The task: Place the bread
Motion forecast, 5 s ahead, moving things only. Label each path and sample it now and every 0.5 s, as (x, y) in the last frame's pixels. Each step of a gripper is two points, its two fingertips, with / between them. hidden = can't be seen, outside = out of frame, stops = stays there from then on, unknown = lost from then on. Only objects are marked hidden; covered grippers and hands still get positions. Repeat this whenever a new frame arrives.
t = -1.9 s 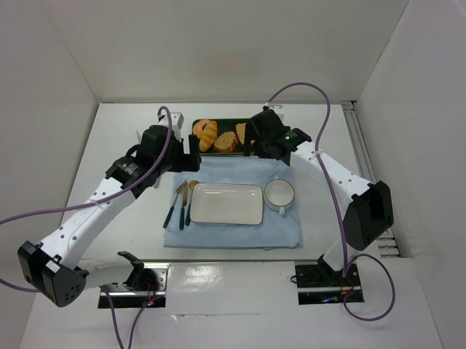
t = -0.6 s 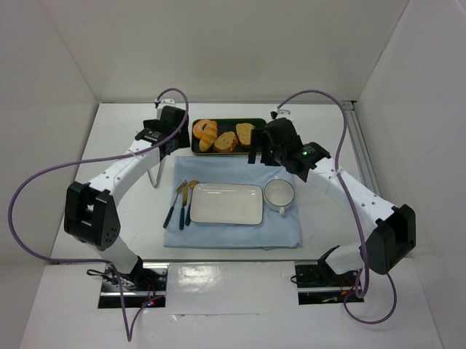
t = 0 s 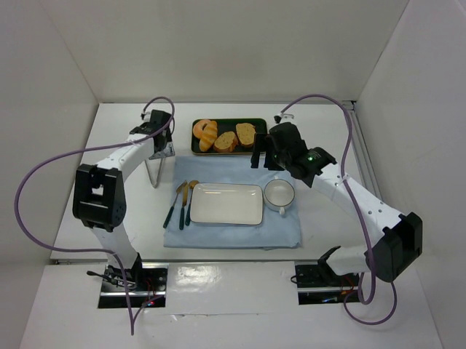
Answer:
metal tongs: (154, 156) (154, 156) (154, 156) (154, 156) (154, 156) (155, 154) (183, 134) (199, 146) (199, 148) (200, 140) (202, 139)
robot's left gripper: (143, 159)/(164, 155) (141, 175)/(163, 170) (147, 173)/(167, 168) (146, 166)/(166, 160) (148, 164)/(164, 160) (150, 169)/(164, 165) (171, 132)/(187, 130) (195, 154)/(210, 155) (189, 152)/(205, 155) (191, 143)/(206, 145) (199, 146)/(207, 147)
robot's right gripper: (252, 160)/(278, 161) (251, 160)/(277, 162) (253, 160)/(279, 162) (258, 161)/(285, 163) (259, 160)/(286, 163) (259, 160)/(286, 163) (252, 157)/(277, 160) (249, 166)/(273, 169) (257, 165)/(282, 168) (264, 168)/(289, 172) (266, 171)/(291, 175)

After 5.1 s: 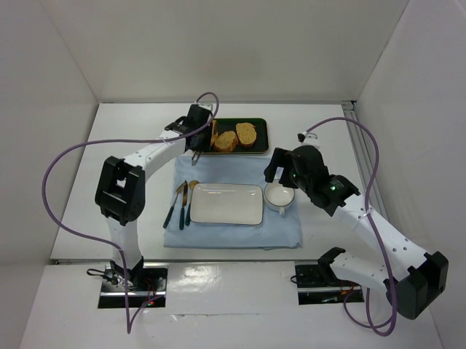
striped bread roll: (210, 135) (210, 117) (200, 165) (191, 191) (191, 206) (200, 201) (204, 200) (202, 203) stops
metal tongs: (202, 140) (197, 126) (185, 175) (176, 199) (178, 209) (185, 206) (190, 204) (190, 204) (182, 196) (169, 175) (148, 160)
robot's left gripper: (199, 146)/(207, 147) (193, 129)/(202, 130) (181, 175)/(190, 175) (170, 209)/(179, 208) (174, 215)/(182, 214) (183, 210)/(192, 208) (187, 209)/(196, 207) (181, 211)/(198, 208) (176, 199)/(191, 197) (160, 179)/(178, 177) (140, 171)/(156, 166)
robot's right gripper: (266, 171)/(291, 175) (259, 170)/(283, 175) (255, 156)/(280, 160) (252, 134)/(278, 138) (252, 134)/(278, 138) (254, 136)/(280, 139) (255, 135)/(281, 139) (255, 135)/(282, 138) (256, 135)/(282, 138) (256, 136)/(283, 140) (261, 140)/(288, 143)

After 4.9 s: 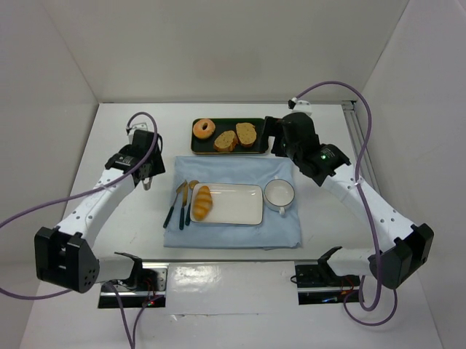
metal tongs: (148, 159) (150, 166) (153, 172) (157, 162) (158, 158) stops
robot's left gripper: (141, 172)/(157, 167) (144, 175)/(159, 171) (147, 182)/(161, 178) (152, 171)/(165, 168) (151, 167)/(167, 163) (147, 169)/(167, 164) (146, 165)/(168, 160) (151, 154)/(173, 149) (162, 168)/(184, 162) (168, 180)/(189, 173) (165, 186)/(187, 180)
robot's right gripper: (261, 140)/(288, 143) (262, 142)/(289, 145) (264, 142)/(291, 146) (269, 139)/(297, 143) (271, 141)/(299, 145) (270, 138)/(298, 143) (269, 139)/(296, 144) (260, 140)/(287, 143) (252, 141)/(277, 143) (247, 145)/(272, 148) (248, 149)/(273, 153)

